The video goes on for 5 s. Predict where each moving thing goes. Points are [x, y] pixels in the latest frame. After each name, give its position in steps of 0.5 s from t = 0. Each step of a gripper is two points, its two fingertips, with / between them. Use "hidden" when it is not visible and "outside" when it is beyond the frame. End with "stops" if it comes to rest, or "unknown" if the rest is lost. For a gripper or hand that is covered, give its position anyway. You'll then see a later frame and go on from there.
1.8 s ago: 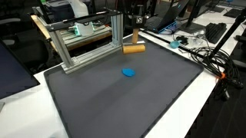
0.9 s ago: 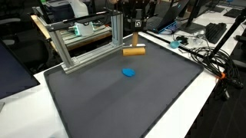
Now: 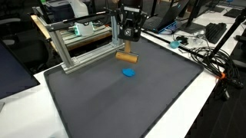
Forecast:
wooden roller with black grip block: [128, 48] [129, 50] [132, 54] [130, 56] [129, 58] [130, 61] stops
gripper: [124, 35]/[133, 37] [126, 38]/[134, 41] [129, 42]/[136, 45] [128, 45]/[134, 48] [127, 47]/[133, 51] [127, 50]/[134, 54] stops

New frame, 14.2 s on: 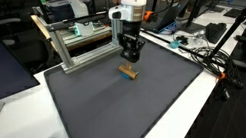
wooden roller with black grip block: [129, 64] [128, 64] [128, 65] [127, 65] [127, 66] [123, 69] [118, 73] [116, 73] [122, 59] [127, 40] [123, 30]
gripper: [125, 55]/[132, 58] [125, 55]/[131, 59] [124, 55]/[131, 59] [124, 56]/[130, 59] [123, 56]/[130, 60] [121, 57]/[128, 61] [112, 64]/[119, 68] [110, 65]/[117, 68] [116, 50]/[125, 50] [122, 27]/[131, 26] [118, 18]/[126, 17]

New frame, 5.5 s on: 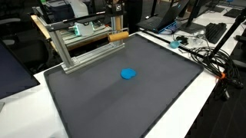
wooden roller with black grip block: [118, 25] [113, 20] [110, 20] [109, 20] [108, 21] [107, 22] stops
gripper: [113, 13]/[120, 12] [108, 8]/[115, 7] [105, 9]/[112, 8] [102, 12]/[109, 11] [102, 14]/[108, 12] [102, 14]/[108, 12] [101, 13]/[107, 12] [99, 12]/[109, 10] [98, 10]/[111, 7] [101, 4]/[115, 2] [109, 4]/[124, 2]

